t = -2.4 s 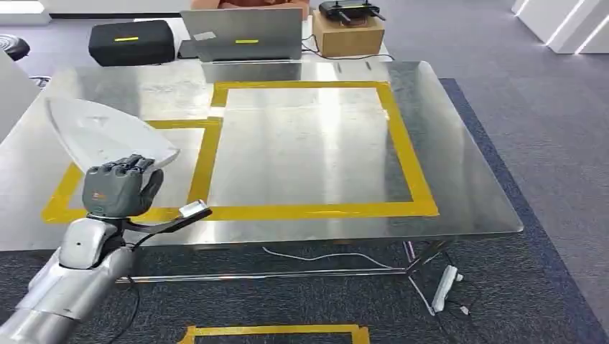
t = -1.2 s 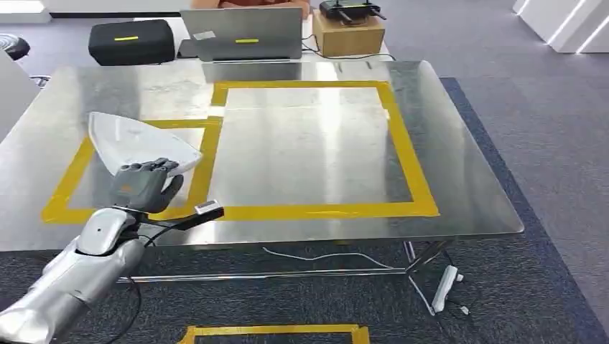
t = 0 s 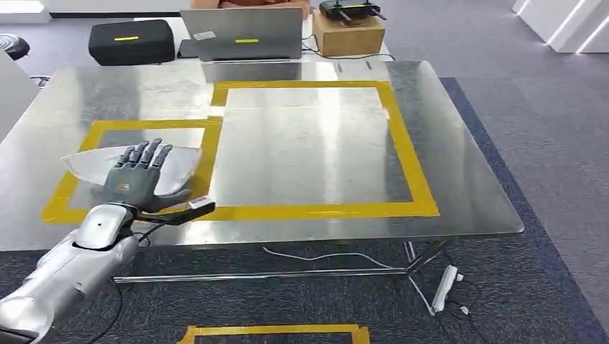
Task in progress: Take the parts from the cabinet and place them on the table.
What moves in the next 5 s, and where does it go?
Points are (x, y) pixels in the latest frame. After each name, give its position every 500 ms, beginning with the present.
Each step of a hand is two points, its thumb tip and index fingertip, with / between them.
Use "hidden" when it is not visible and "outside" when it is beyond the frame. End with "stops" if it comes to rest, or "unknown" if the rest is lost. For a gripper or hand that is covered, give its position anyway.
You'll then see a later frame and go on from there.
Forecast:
white curved plastic part: (133, 169) (149, 165) (130, 162) (157, 142) (149, 125) (158, 110) (170, 95) (183, 77) (193, 63) (204, 49) (208, 43)
left robot hand: (188, 191)/(170, 145) (199, 181)/(169, 136) (211, 187)/(185, 141) (208, 188)/(180, 139) (207, 202)/(179, 155) (201, 235)/(175, 195) (195, 272)/(169, 240) outside outside outside outside

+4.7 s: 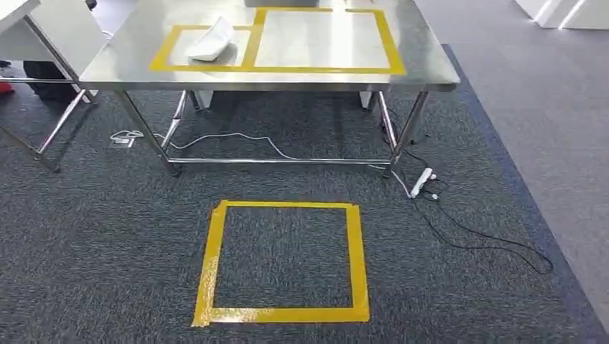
white curved plastic part: (211, 42) (213, 37) (218, 25) (217, 17) (219, 15) (220, 15) (218, 14) stops

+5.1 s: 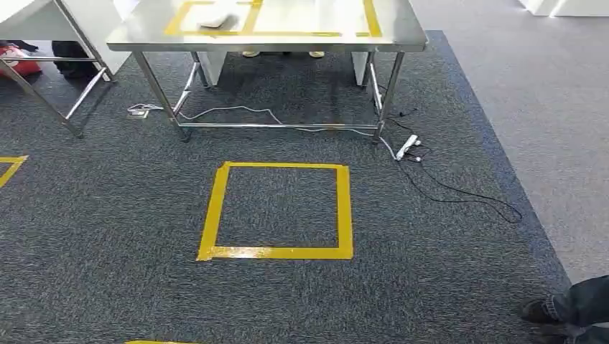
white curved plastic part: (215, 16) (246, 14) (277, 13) (352, 14) (439, 19) (539, 38) (599, 50) hidden hidden hidden hidden

